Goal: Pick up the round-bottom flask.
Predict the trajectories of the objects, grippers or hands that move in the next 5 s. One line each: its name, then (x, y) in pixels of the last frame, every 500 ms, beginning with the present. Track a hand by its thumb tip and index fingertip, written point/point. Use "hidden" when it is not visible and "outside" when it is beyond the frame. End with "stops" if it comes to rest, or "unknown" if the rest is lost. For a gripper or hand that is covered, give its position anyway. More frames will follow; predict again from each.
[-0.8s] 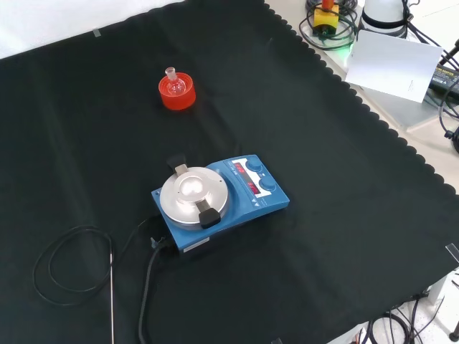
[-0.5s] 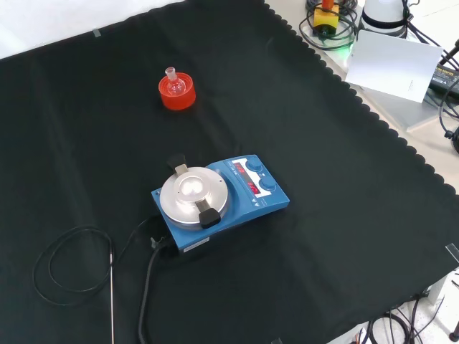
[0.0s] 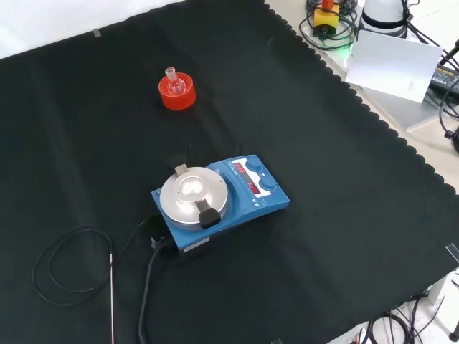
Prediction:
white and black robot hand: outside outside outside outside (179, 19)/(141, 10) (177, 39)/(141, 31) (176, 59)/(141, 52) (177, 70)/(143, 65) (181, 76)/(148, 72) (180, 79)/(151, 76) (178, 80)/(158, 77)

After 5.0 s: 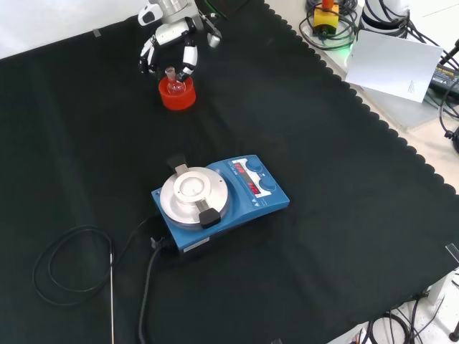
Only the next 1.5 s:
clear glass round-bottom flask: (175, 84) (174, 84) (171, 78) (168, 73)
white and black robot hand: (178, 80)/(158, 77) (176, 78)/(162, 75) (176, 73)/(161, 69) (176, 68)/(160, 64)

